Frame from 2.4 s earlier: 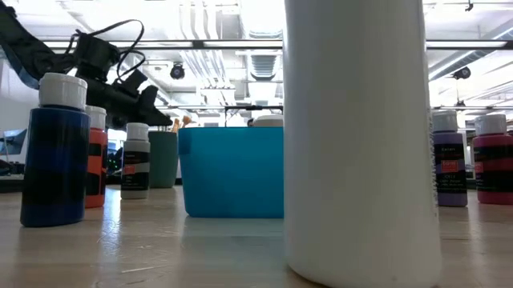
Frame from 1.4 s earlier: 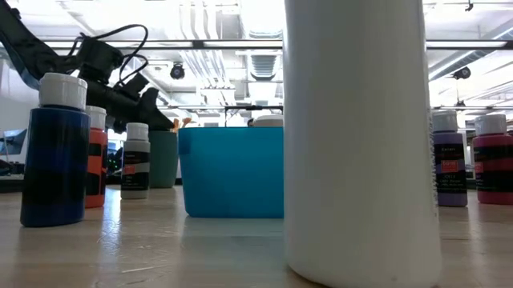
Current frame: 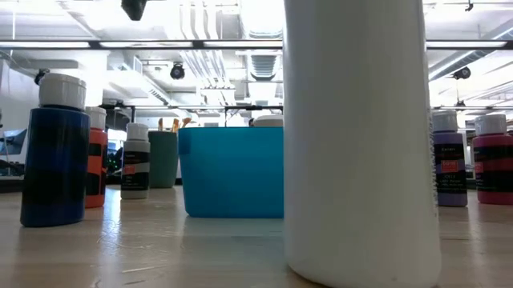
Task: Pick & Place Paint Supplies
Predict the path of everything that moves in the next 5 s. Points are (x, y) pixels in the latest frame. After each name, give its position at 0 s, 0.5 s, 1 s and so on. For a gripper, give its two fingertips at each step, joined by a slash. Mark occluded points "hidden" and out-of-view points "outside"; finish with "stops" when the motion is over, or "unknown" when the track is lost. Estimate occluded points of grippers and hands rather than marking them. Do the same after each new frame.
robot's left gripper: outside outside (181, 2)/outside (184, 16)/(182, 4) (186, 19)/(184, 8) (191, 24)/(190, 14) (189, 32)/(188, 22) (189, 31)/(188, 20) (184, 38)/(183, 27) stops
robot's right gripper: (338, 22)/(339, 25) (414, 5)/(410, 14) outside outside outside (434, 38)/(435, 47) (431, 37)/(431, 46) (392, 72)/(396, 78) (477, 23)/(476, 38) outside outside

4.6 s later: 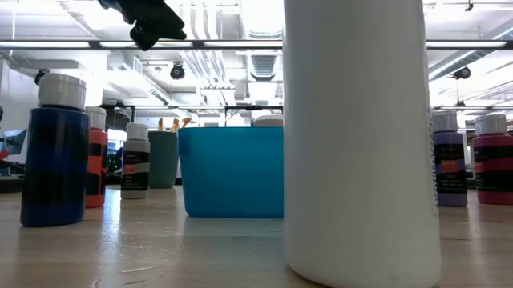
robot's right gripper: outside outside outside outside outside outside outside outside (346, 16)/(346, 24) (336, 58)/(334, 64) (324, 72)/(322, 78)

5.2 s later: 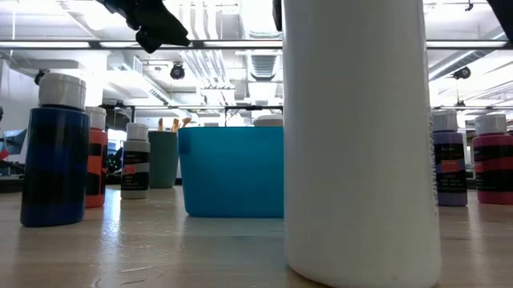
robot's left gripper: (189, 44)/(187, 35) (189, 44)/(187, 35) (189, 44)/(187, 35) (189, 44)/(187, 35) (189, 44)/(187, 35) (189, 44)/(187, 36) (133, 46)/(130, 34) outside outside outside outside
robot's right gripper: (321, 78)/(319, 85) (316, 103)/(314, 109) (312, 108)/(310, 114) (312, 113)/(311, 119) (311, 108)/(309, 118) (322, 91)/(320, 104) (340, 38)/(340, 49) (348, 29)/(346, 36) (335, 32)/(333, 36) (327, 38)/(325, 41) (324, 37)/(321, 41)

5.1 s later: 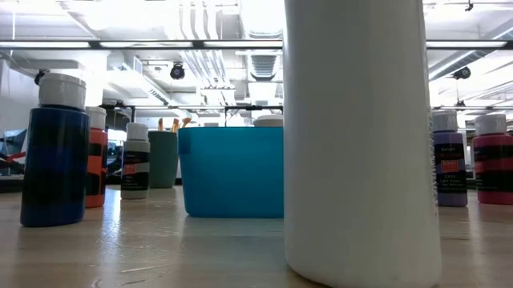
green paint bottle with white cap: hidden hidden hidden hidden hidden hidden (1, 30) (109, 11) (166, 32) (204, 64) (241, 95)
robot's left gripper: outside outside outside outside outside outside outside outside outside (203, 39)/(202, 27) (231, 62)/(229, 54)
robot's right gripper: (324, 37)/(320, 42) (324, 37)/(320, 42) (320, 37)/(318, 40) (318, 37)/(317, 39) (317, 36)/(316, 39) (318, 35)/(315, 40) (317, 35)/(315, 40) (298, 38)/(296, 42) (311, 39)/(308, 46) (327, 38)/(324, 43) (339, 39)/(338, 42)

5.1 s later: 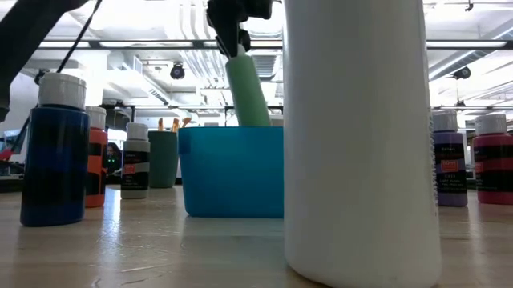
green paint bottle with white cap: (248, 102) (242, 122) (240, 141) (236, 146) (235, 148) (235, 148) (235, 148) (235, 148) (238, 148) stops
robot's left gripper: (234, 64)/(231, 56) (231, 83)/(229, 77) (234, 98)/(232, 93) (233, 100)/(230, 95) (224, 112)/(221, 108) (228, 109)/(225, 104) (228, 109)/(225, 102) (225, 109)/(220, 100) (228, 110)/(221, 104) (224, 97)/(218, 89) (208, 37)/(208, 24)
robot's right gripper: (341, 38)/(340, 42) (346, 39)/(345, 44) (346, 42)/(345, 48) (350, 53)/(348, 58) (348, 56)/(347, 59) (347, 55)/(346, 59) (347, 55)/(346, 59) (347, 55)/(346, 59) (347, 55)/(346, 59) (349, 55)/(347, 60) (341, 38)/(337, 44)

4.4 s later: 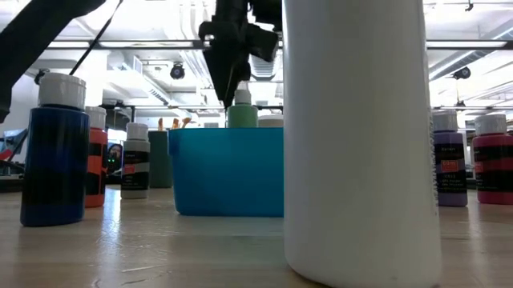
robot's left gripper: (225, 106)/(220, 99) (212, 46)/(210, 33) (189, 30)/(189, 16) (171, 30)/(170, 15) (165, 39)/(163, 26) (173, 9)/outside (150, 36)/(142, 21) (133, 122)/(123, 116) (132, 133)/(122, 126) (127, 140)/(116, 134) (122, 148)/(112, 142)
robot's right gripper: (348, 55)/(346, 59) (343, 45)/(341, 51) outside/(326, 9) outside/(322, 17) outside outside outside outside outside outside outside

